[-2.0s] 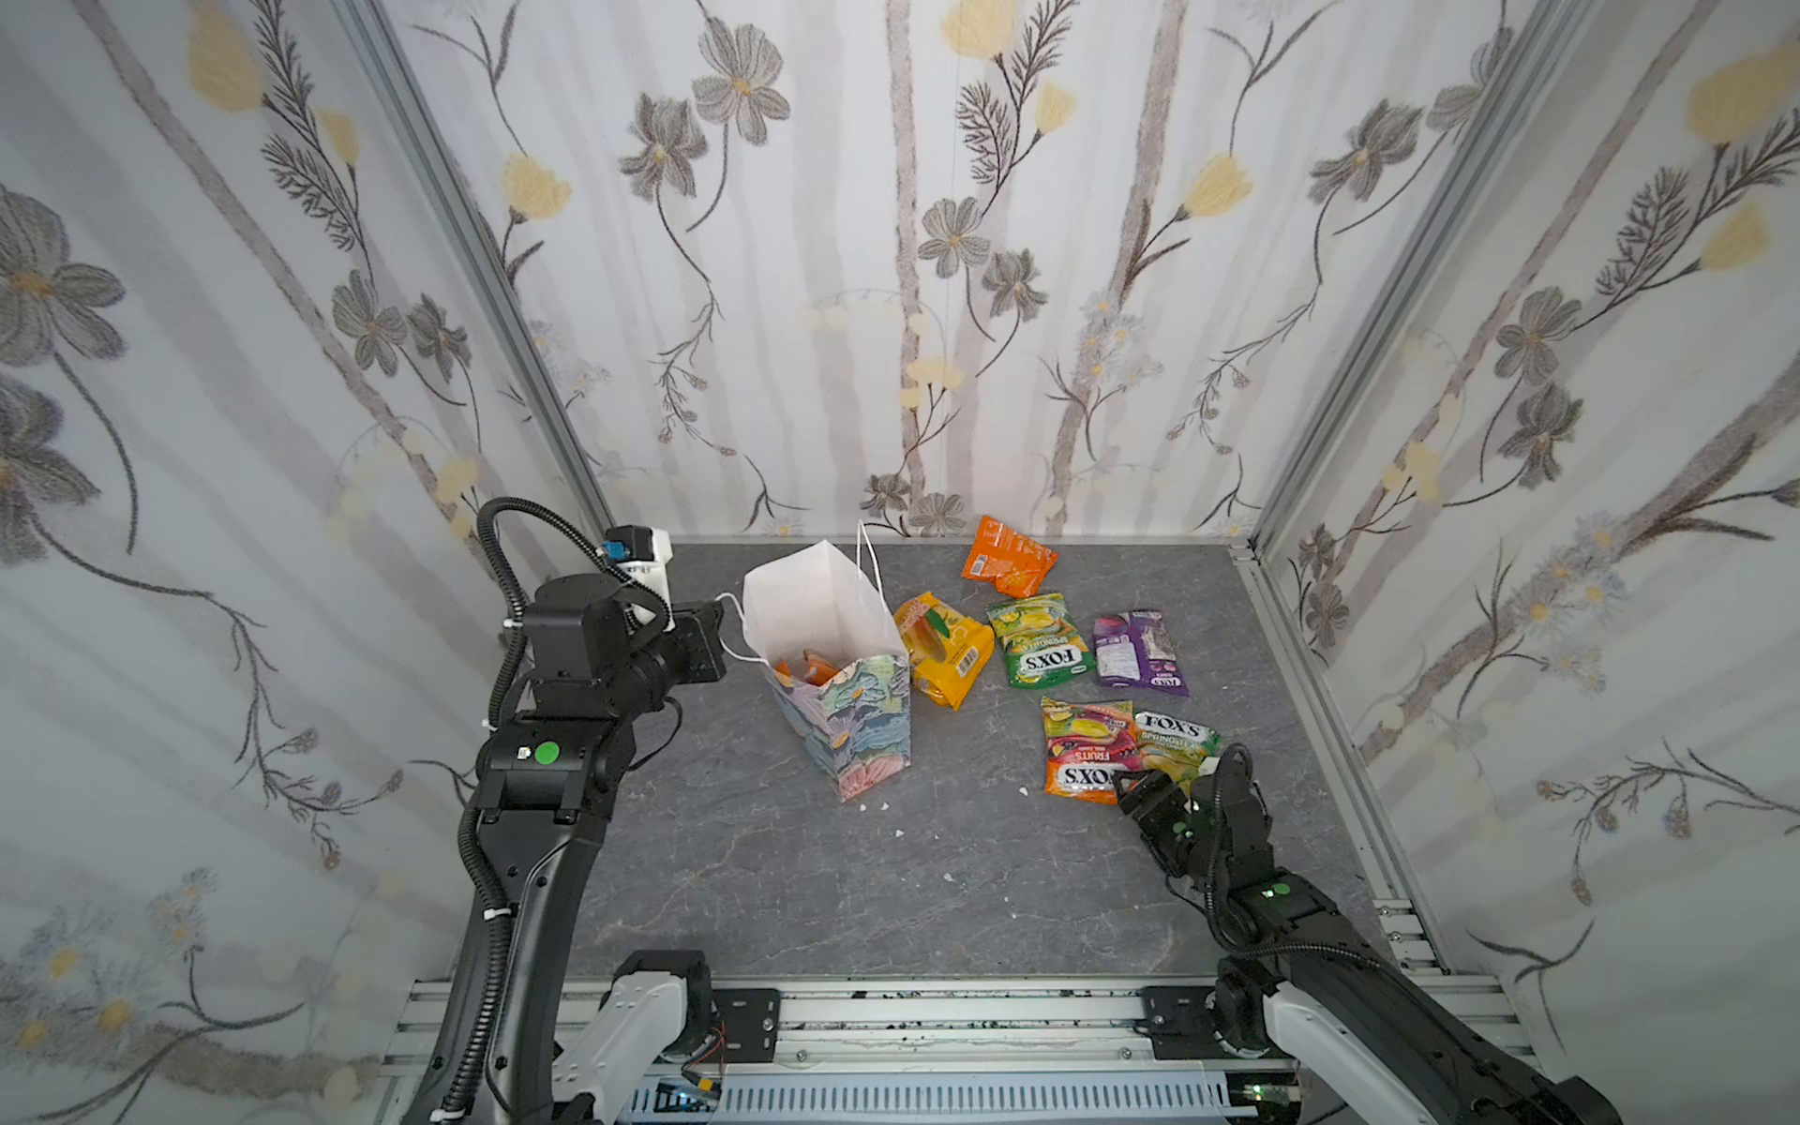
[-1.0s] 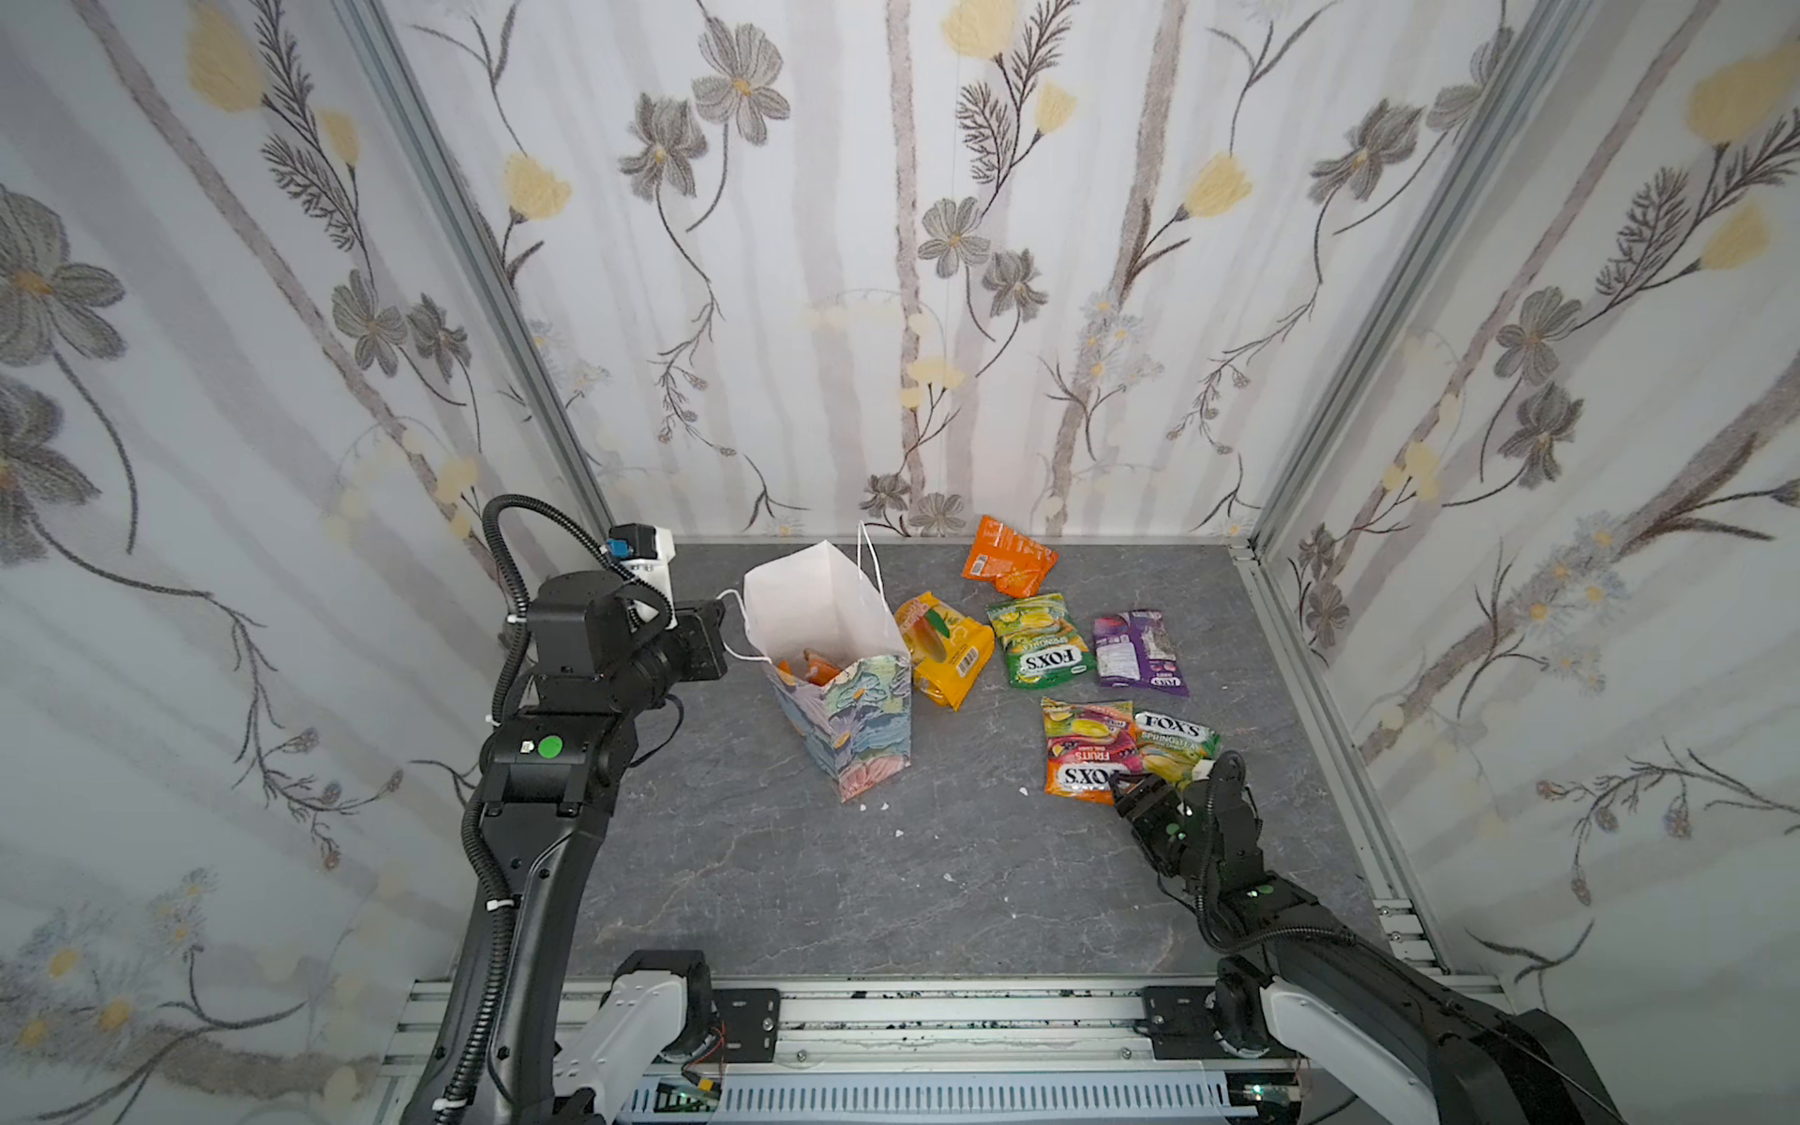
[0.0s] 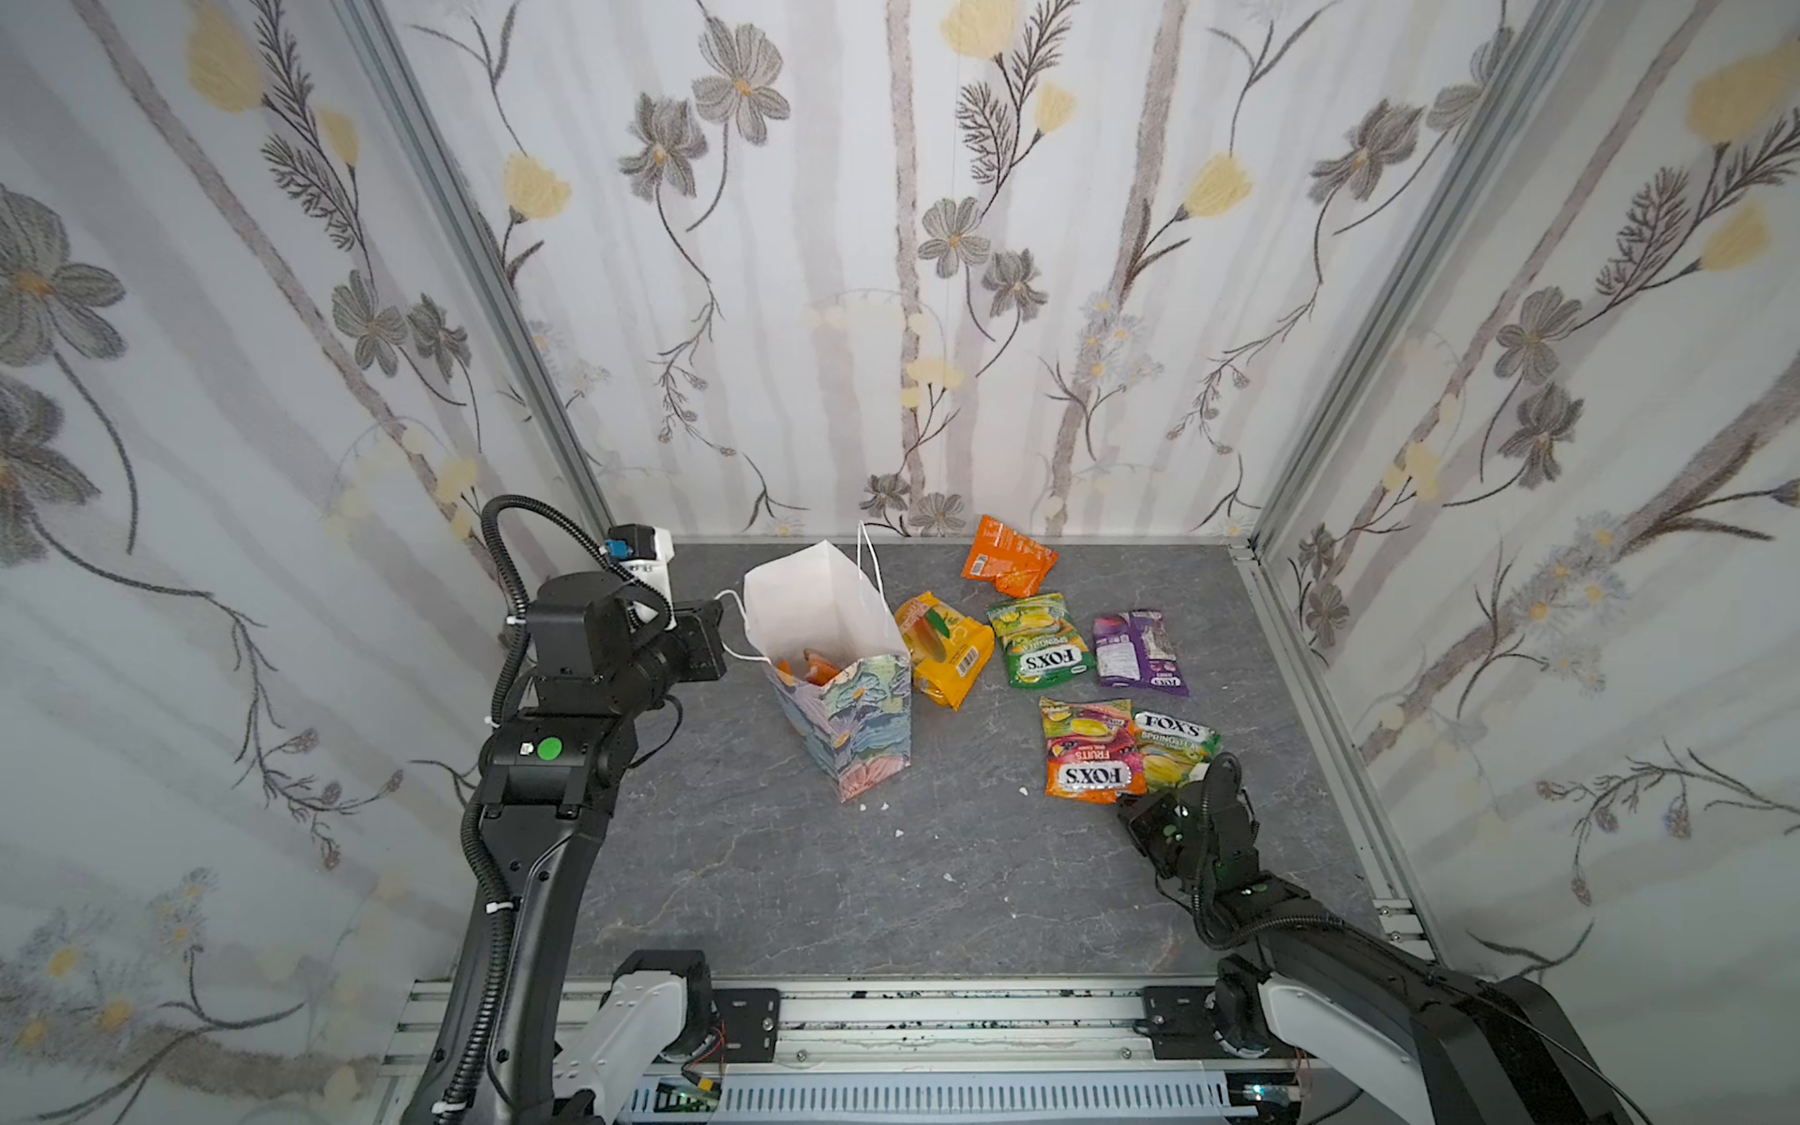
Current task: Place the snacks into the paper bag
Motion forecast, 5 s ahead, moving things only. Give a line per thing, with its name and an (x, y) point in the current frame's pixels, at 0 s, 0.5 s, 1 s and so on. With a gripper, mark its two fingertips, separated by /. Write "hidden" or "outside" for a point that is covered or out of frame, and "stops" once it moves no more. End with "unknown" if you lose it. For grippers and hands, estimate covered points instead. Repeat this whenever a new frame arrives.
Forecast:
orange and pink Fox's candy packet: (1091, 751) (1091, 736) (1101, 710) (1076, 694) (1041, 667) (1003, 627) (971, 592) (931, 547) (882, 541) (825, 570) (798, 598)
robot's right gripper: (1120, 800)/(1121, 802) (1123, 776)/(1124, 777) (1117, 713)/(1118, 714) (1091, 678)/(1092, 678) (1058, 641)/(1059, 641) (1017, 606)/(1018, 606) (984, 568)/(985, 568) (950, 512)/(951, 511) (891, 494)/(891, 493) (828, 520)/(828, 519) (795, 563)/(795, 563)

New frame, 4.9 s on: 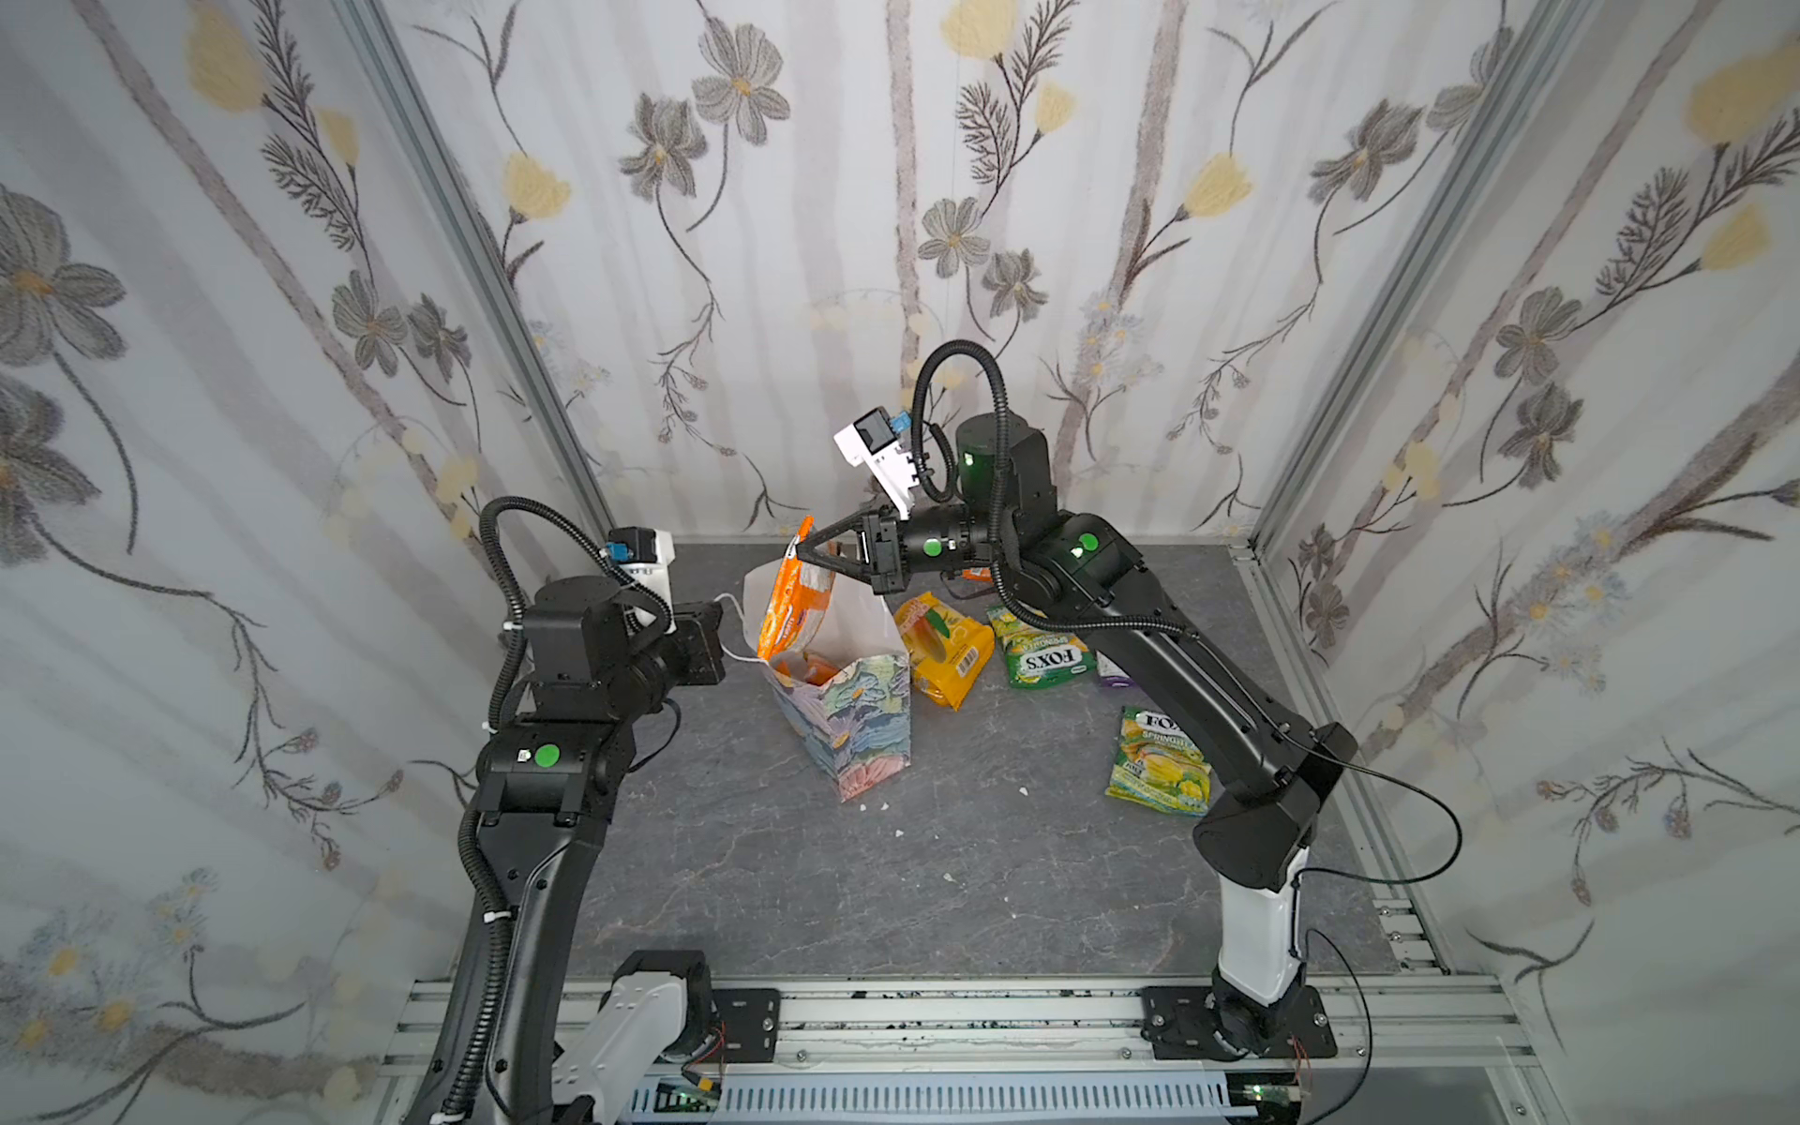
orange and pink Fox's candy packet: (796, 596) (804, 602) (854, 609) (854, 624) (852, 663) (849, 678) stops
robot's right gripper: (799, 552)/(800, 551) (809, 557)/(810, 557) (851, 575)/(852, 574) (849, 588)/(850, 587) (823, 592)/(825, 591) (829, 584)/(831, 584) (836, 550)/(838, 549) (980, 574)/(1006, 567) (1141, 639)/(1200, 655) (1148, 711)/(1204, 735) (1184, 749)/(1240, 787)

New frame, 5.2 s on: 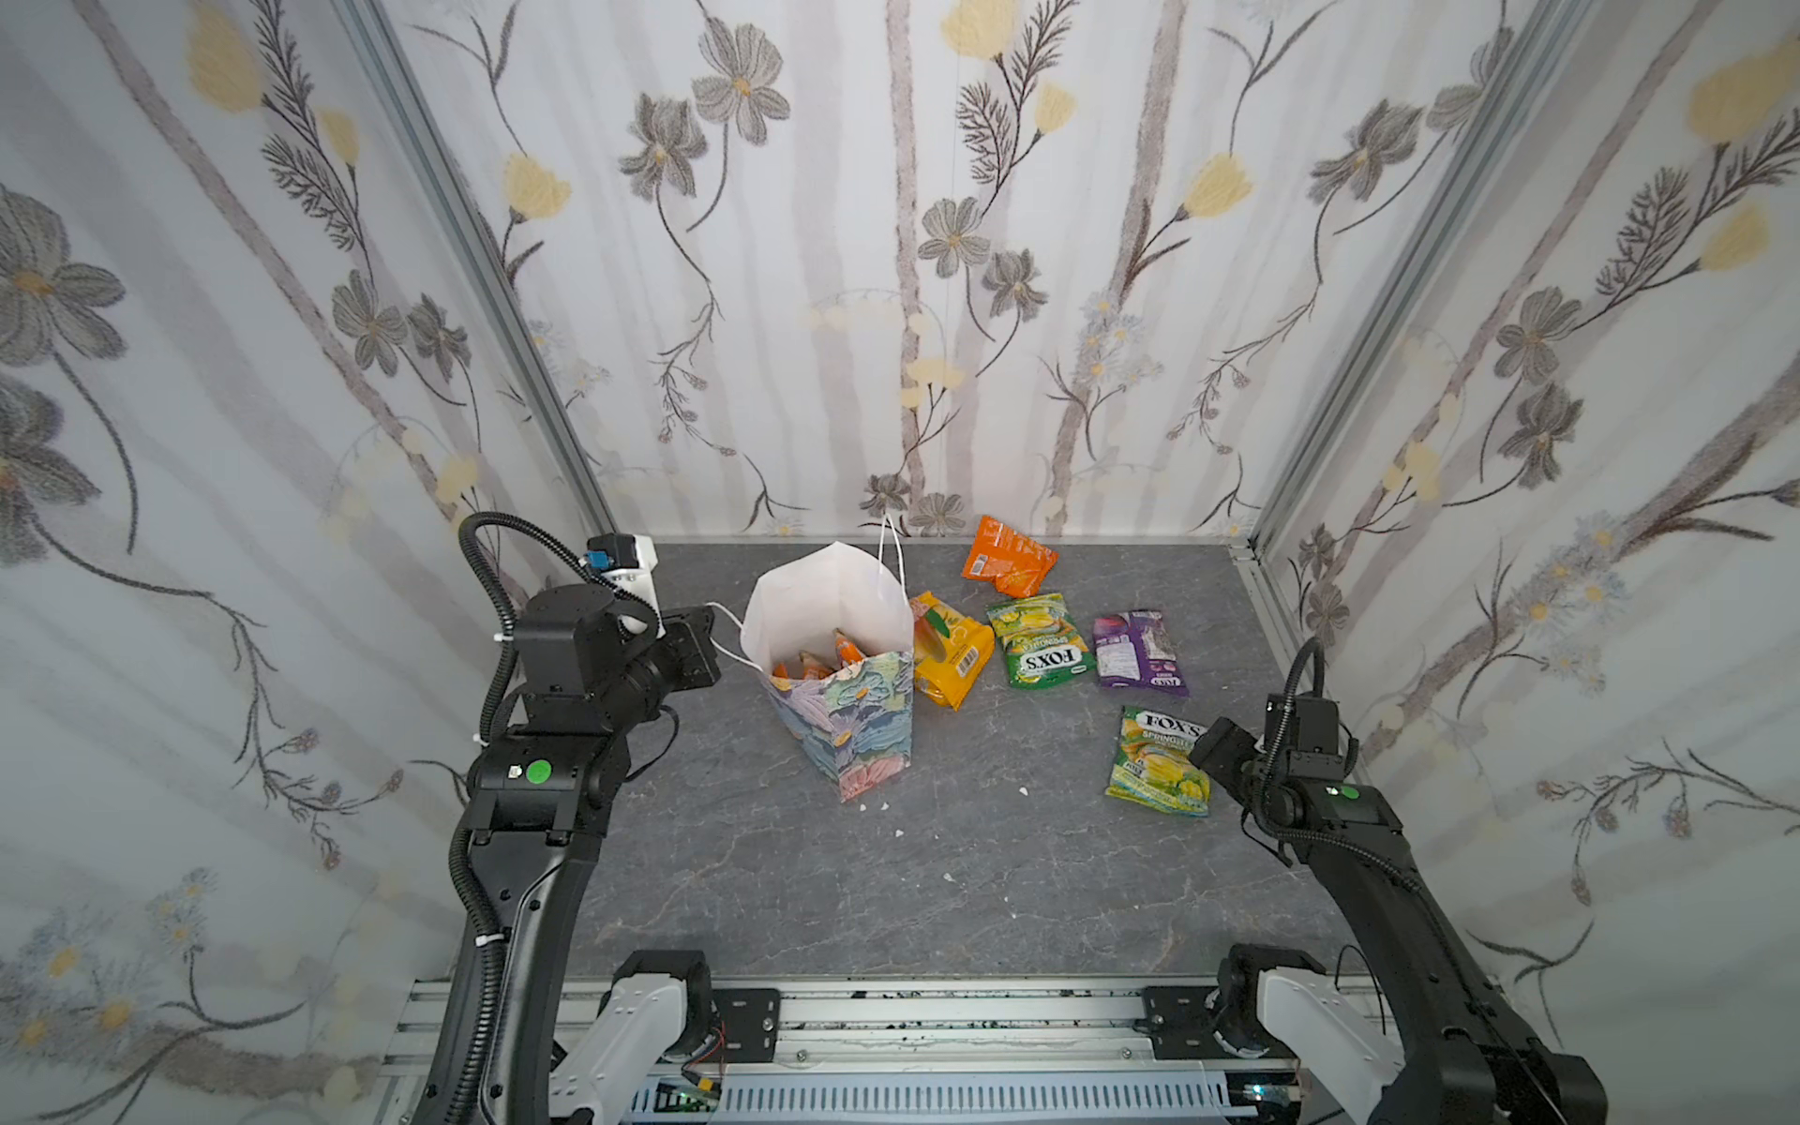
green and yellow Fox's candy packet: (1164, 762) (1164, 762) (1164, 762) (1163, 761) (1158, 757) (1157, 753) (1163, 741) (1163, 704) (1146, 668) (1125, 636) (1073, 615)
robot's right gripper: (1200, 742)/(1250, 783) (1202, 737)/(1235, 766) (1196, 735)/(1222, 758) (1195, 742)/(1211, 757) (1196, 746)/(1197, 747) (1194, 724)/(1196, 725) (1190, 705)/(1191, 706) (1184, 672)/(1184, 673) (1164, 631)/(1165, 632) (1129, 599)/(1130, 599) (1087, 577)/(1088, 577)

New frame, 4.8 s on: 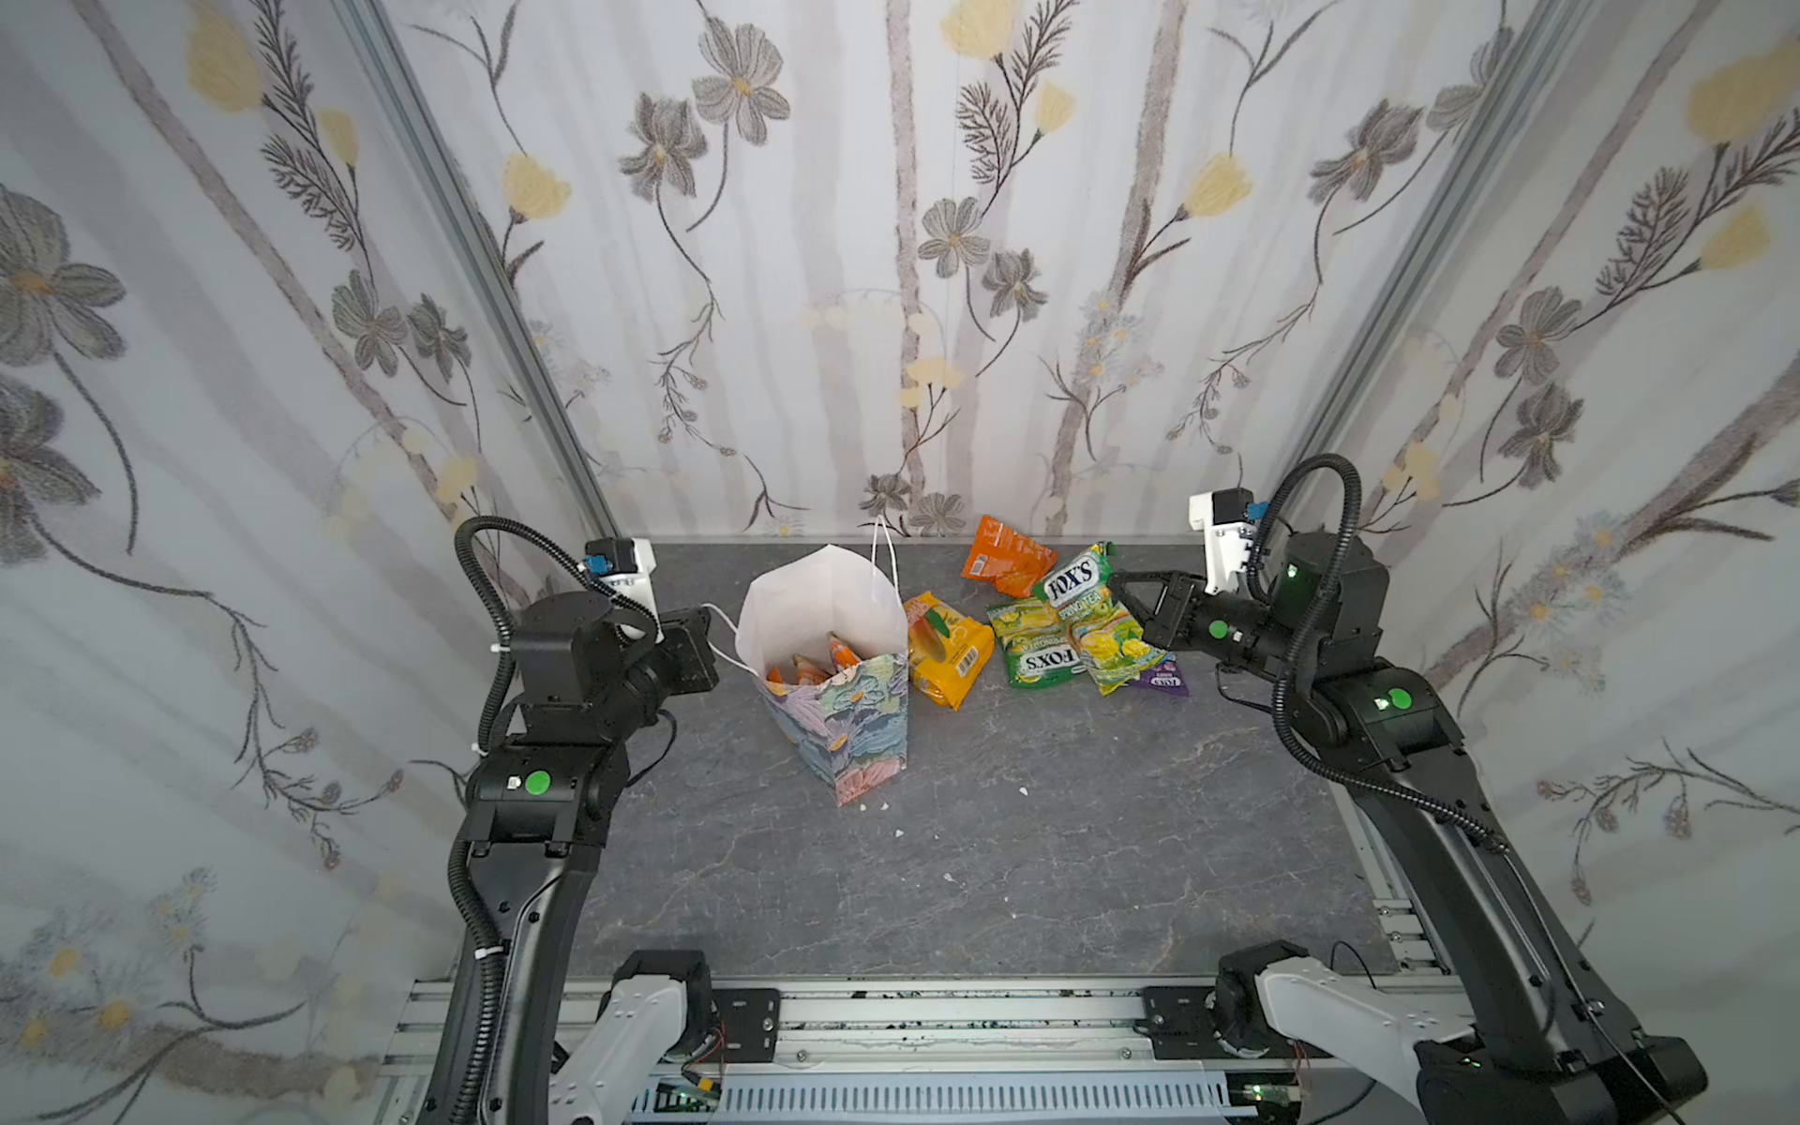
green and yellow Fox's candy packet: (1100, 619) (1032, 610) (985, 751) (973, 881) (984, 906) (984, 906) (984, 906) (983, 899) (975, 865) (967, 817) (959, 766)
robot's right gripper: (1108, 580)/(1109, 581) (1048, 565)/(1049, 565) (961, 536)/(963, 535) (947, 520)/(959, 517) (1028, 785)/(1070, 784) (1028, 895)/(1065, 898) (1033, 903)/(1063, 905) (1035, 903)/(1046, 905) (1029, 860)/(1031, 860) (1012, 807)/(1013, 807) (985, 752)/(986, 751)

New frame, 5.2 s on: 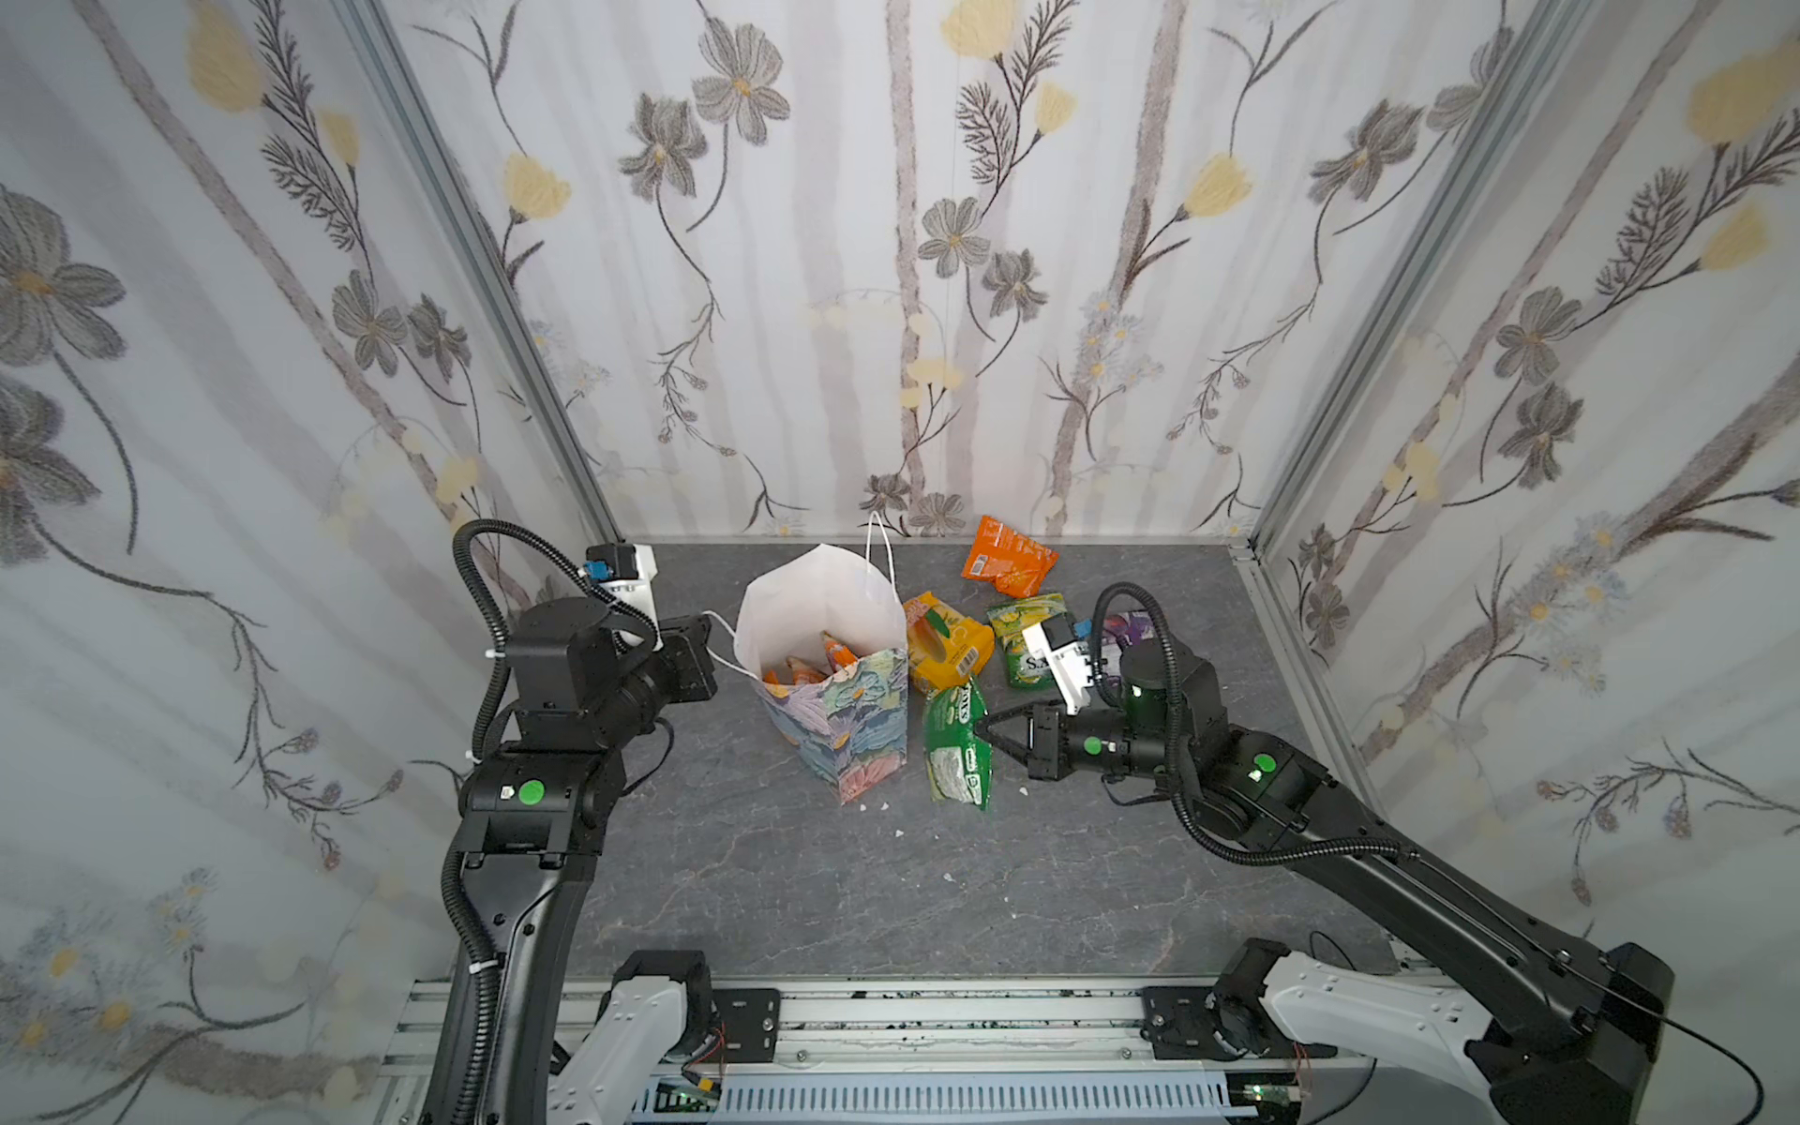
green and yellow Fox's candy packet: (956, 745) (931, 673) (892, 607) (849, 554) (832, 574) (841, 596) (848, 619) (857, 653) (863, 667) stops
robot's right gripper: (975, 728)/(976, 728) (934, 647)/(935, 646) (890, 587)/(890, 587) (845, 535)/(846, 534) (830, 548)/(831, 548) (835, 571)/(837, 570) (832, 591)/(833, 590) (783, 607)/(811, 589) (823, 553)/(858, 534) (856, 552)/(893, 535) (1036, 604)/(1071, 607)

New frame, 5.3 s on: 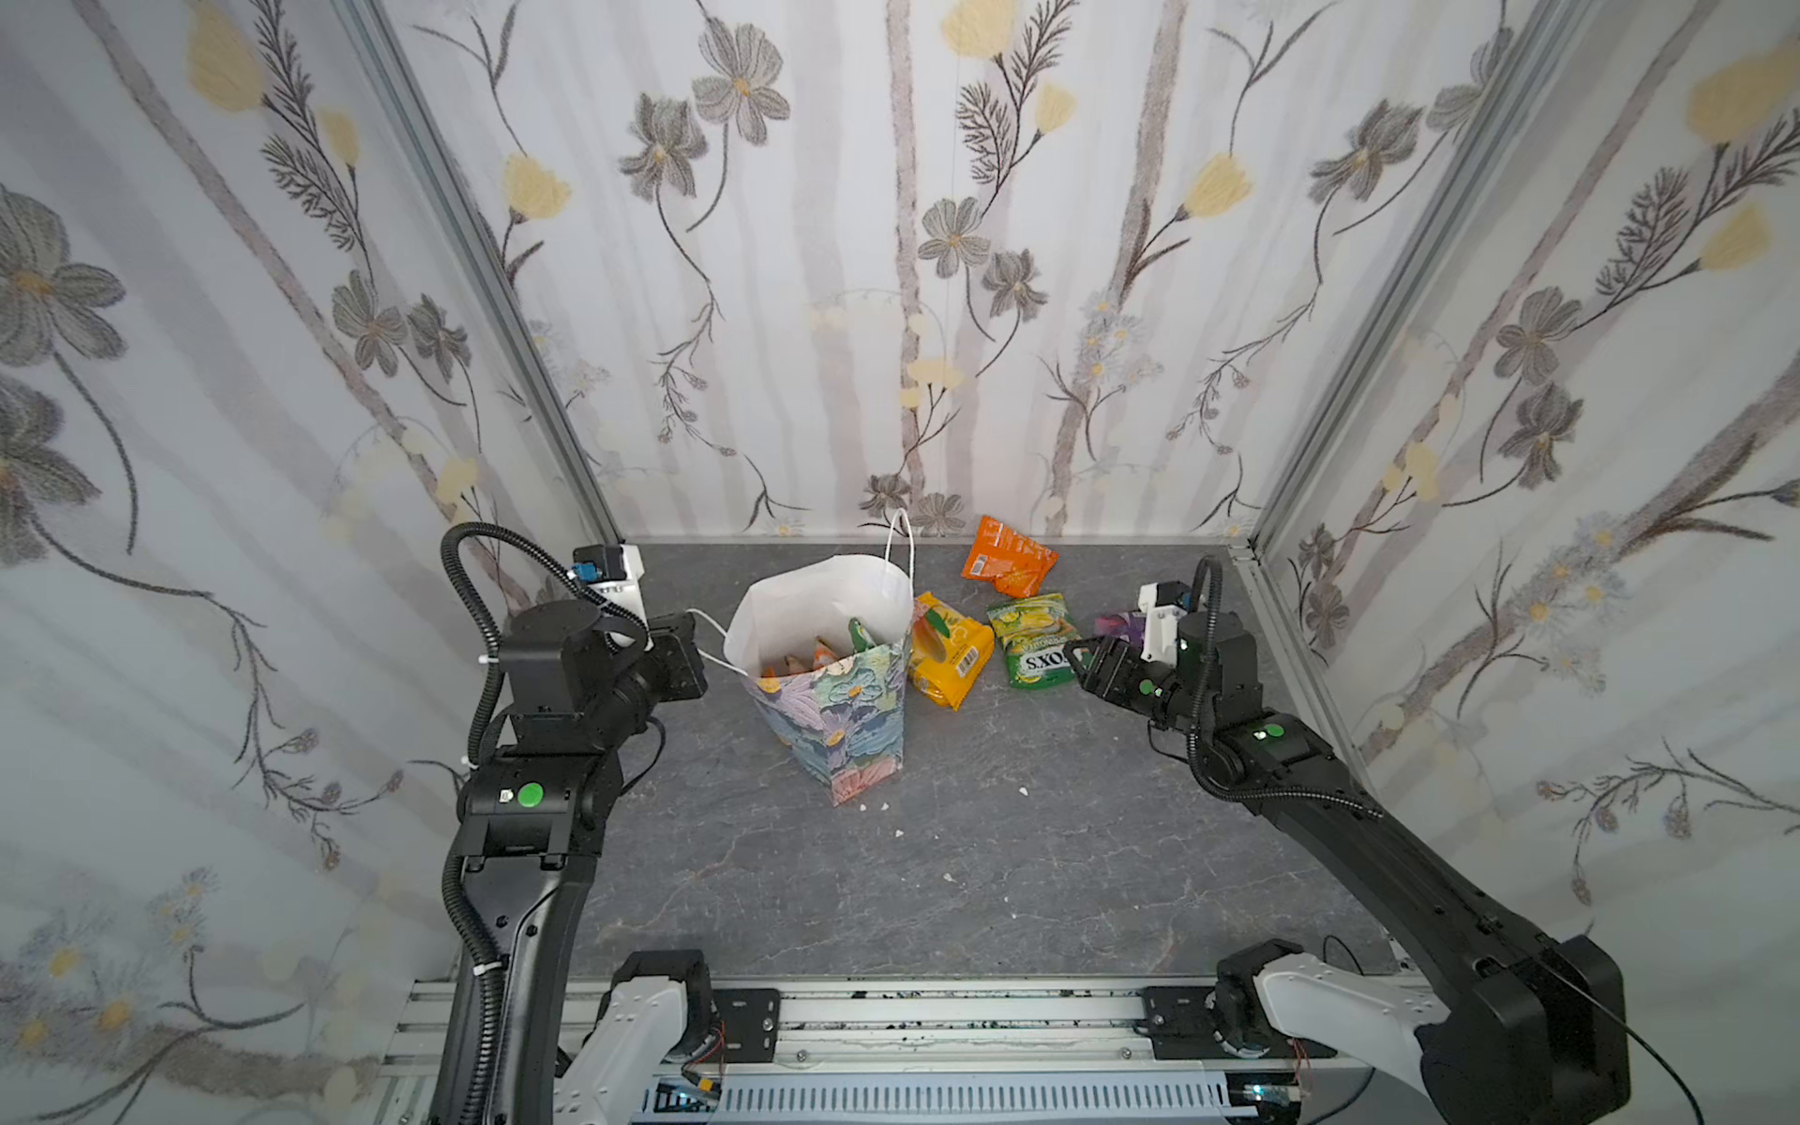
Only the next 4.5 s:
robot's right gripper: (1066, 648)/(1096, 661) (1073, 680)/(1098, 699) (1032, 681)/(1055, 700) (1042, 674)/(1061, 697) (1047, 681)/(1064, 707) (1051, 678)/(1065, 705) (1055, 672)/(1066, 695) (1061, 681)/(1066, 691) (1067, 678)/(1072, 691) (1063, 658)/(1075, 684)

